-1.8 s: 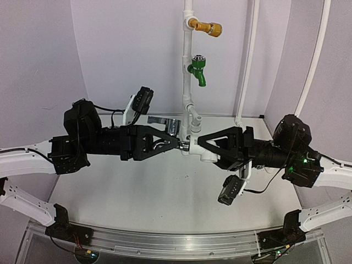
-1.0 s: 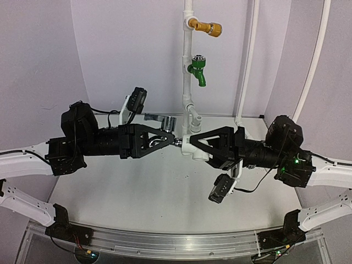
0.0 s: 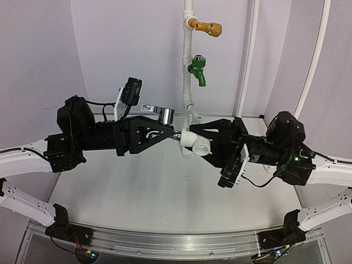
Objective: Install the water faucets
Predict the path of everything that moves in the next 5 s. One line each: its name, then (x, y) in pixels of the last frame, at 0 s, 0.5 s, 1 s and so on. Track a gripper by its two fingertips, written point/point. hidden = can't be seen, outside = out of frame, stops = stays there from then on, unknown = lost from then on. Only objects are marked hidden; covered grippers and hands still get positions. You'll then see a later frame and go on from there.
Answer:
chrome lever faucet: (161, 122) (156, 117) (156, 123) (157, 126) (154, 133) (157, 140) (147, 138) (141, 138) stops
white plastic elbow fitting: (196, 143) (197, 129) (196, 129) (186, 132) (187, 129) (205, 131) (198, 178) (203, 195) (203, 198) (202, 201) (202, 201)
left gripper: (172, 132)/(173, 128) (170, 128)/(171, 120) (169, 135)/(170, 126) (167, 138)/(166, 127) (165, 144)/(163, 134) (168, 148)/(165, 144) (157, 144)/(155, 141) (151, 144)/(150, 141) (150, 143)/(149, 140) stops
right gripper: (190, 128)/(185, 146) (188, 118)/(184, 140) (188, 123)/(185, 141) (180, 130)/(177, 138) (183, 127)/(180, 137) (201, 123)/(198, 141) (197, 169)/(197, 183) (201, 188)/(203, 203) (199, 191)/(204, 204) (197, 194)/(206, 205) (191, 173)/(202, 196)

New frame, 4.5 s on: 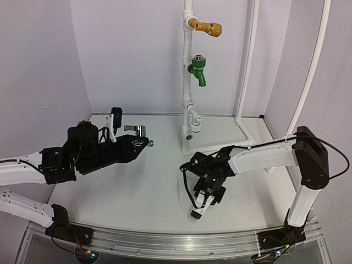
chrome lever faucet: (139, 137) (139, 138) (144, 138) (150, 137) (151, 136) (151, 138) (152, 143) (151, 145) (145, 143) (137, 138) (131, 138)
left gripper: (149, 142)/(147, 139) (149, 143)/(147, 140) (154, 143)/(152, 141) (160, 143)/(157, 141) (161, 141)/(158, 139) (160, 142)/(158, 141) (161, 145)/(159, 144) (164, 150)/(161, 147) (158, 147)/(155, 144) (151, 142)/(148, 139) (145, 140)/(142, 138)
right gripper: (197, 194)/(206, 205) (191, 173)/(202, 196) (180, 139)/(184, 166) (170, 125)/(167, 145) (163, 137)/(161, 148) (163, 140)/(162, 149) (164, 142)/(164, 153) (165, 143)/(166, 157) (174, 145)/(176, 168) (202, 184)/(207, 206) (193, 191)/(190, 204)

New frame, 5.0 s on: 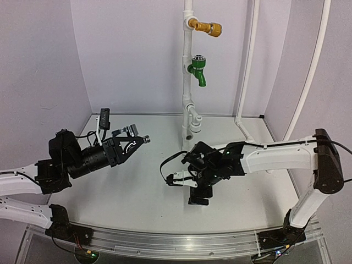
white plastic elbow fitting: (202, 201) (202, 201) (204, 198) (206, 194) (207, 191) (206, 190) (205, 190) (205, 190) (203, 185) (198, 161) (196, 135)
right gripper: (192, 191)/(189, 203) (191, 192)/(188, 203) (195, 191)/(192, 202) (203, 188)/(201, 199) (206, 185)/(205, 197) (203, 184)/(201, 195) (201, 184)/(200, 194) (201, 185)/(200, 194) (200, 181)/(199, 190) (193, 156)/(193, 168) (188, 127)/(187, 143)

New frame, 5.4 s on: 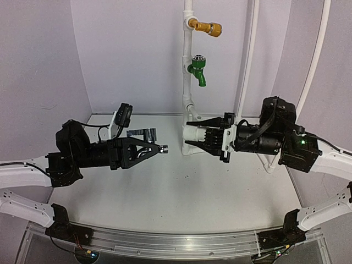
chrome lever faucet: (147, 142) (151, 141) (158, 143) (162, 143) (164, 144) (164, 143) (164, 141) (160, 134) (156, 127) (151, 123) (147, 132)
white plastic elbow fitting: (195, 134) (199, 144) (199, 151) (197, 155) (197, 156) (196, 155) (194, 154) (192, 145) (189, 135) (186, 131) (182, 142)
left gripper: (159, 149)/(158, 146) (164, 148)/(162, 145) (170, 151)/(169, 148) (173, 152)/(173, 148) (175, 152)/(174, 149) (175, 152)/(175, 148) (175, 149)/(174, 146) (172, 143)/(172, 138) (169, 135)/(169, 130) (165, 133)/(165, 126) (160, 144)/(161, 135)
right gripper: (186, 123)/(185, 142) (187, 134)/(186, 152) (187, 143)/(186, 160) (184, 148)/(184, 164) (183, 149)/(183, 164) (183, 147)/(183, 163) (181, 145)/(181, 161) (179, 135)/(178, 152) (177, 125)/(175, 142) (174, 120)/(172, 137) (169, 132)/(168, 146)

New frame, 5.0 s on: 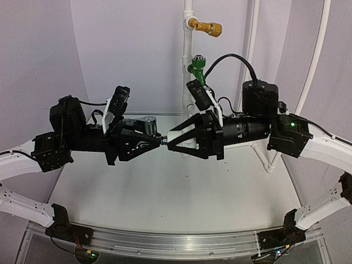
chrome lever faucet: (147, 132) (148, 134) (148, 136) (148, 137) (143, 143) (144, 148) (148, 149) (144, 148) (142, 137) (153, 131) (160, 131)
white plastic elbow fitting: (182, 142) (182, 143) (183, 144) (183, 145) (179, 150) (179, 149) (180, 147) (170, 152) (171, 144) (182, 139) (188, 140)
left gripper: (160, 144)/(161, 135) (161, 145)/(161, 137) (162, 147)/(162, 138) (162, 148)/(162, 140) (158, 154)/(157, 144) (159, 156)/(157, 144) (162, 155)/(160, 144) (156, 156)/(154, 146) (155, 145)/(153, 140) (165, 138)/(163, 135) (171, 139)/(169, 136)
right gripper: (169, 131)/(168, 146) (169, 133)/(168, 147) (170, 134)/(169, 148) (171, 135)/(169, 148) (167, 141)/(165, 152) (166, 144)/(165, 148) (167, 141)/(165, 143) (171, 126)/(167, 125) (203, 105)/(200, 133) (201, 113)/(201, 154) (190, 119)/(190, 153)

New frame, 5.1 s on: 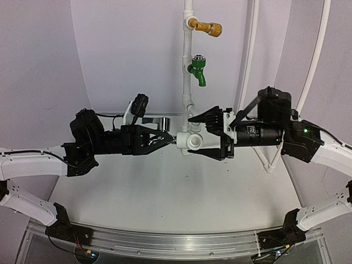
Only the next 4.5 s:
chrome lever faucet: (161, 131) (160, 128) (161, 130) (159, 131) (158, 139) (159, 146) (156, 139) (154, 127) (159, 132) (162, 130)
white plastic elbow fitting: (189, 141) (191, 135) (192, 134) (191, 134) (191, 141) (187, 150) (185, 145) (184, 133) (189, 138) (191, 138)
left gripper: (172, 139)/(171, 136) (173, 135)/(171, 132) (174, 137)/(172, 134) (173, 139)/(171, 134) (172, 150)/(171, 140) (171, 156)/(170, 147) (169, 147)/(167, 141) (167, 133)/(165, 131) (171, 138)/(169, 135) (174, 137)/(172, 134)
right gripper: (188, 120)/(188, 151) (187, 124)/(187, 146) (186, 124)/(186, 144) (186, 124)/(184, 142) (185, 134)/(184, 145) (183, 129)/(180, 138) (193, 109)/(190, 134) (204, 100)/(202, 141) (191, 121)/(193, 146) (185, 128)/(188, 146)

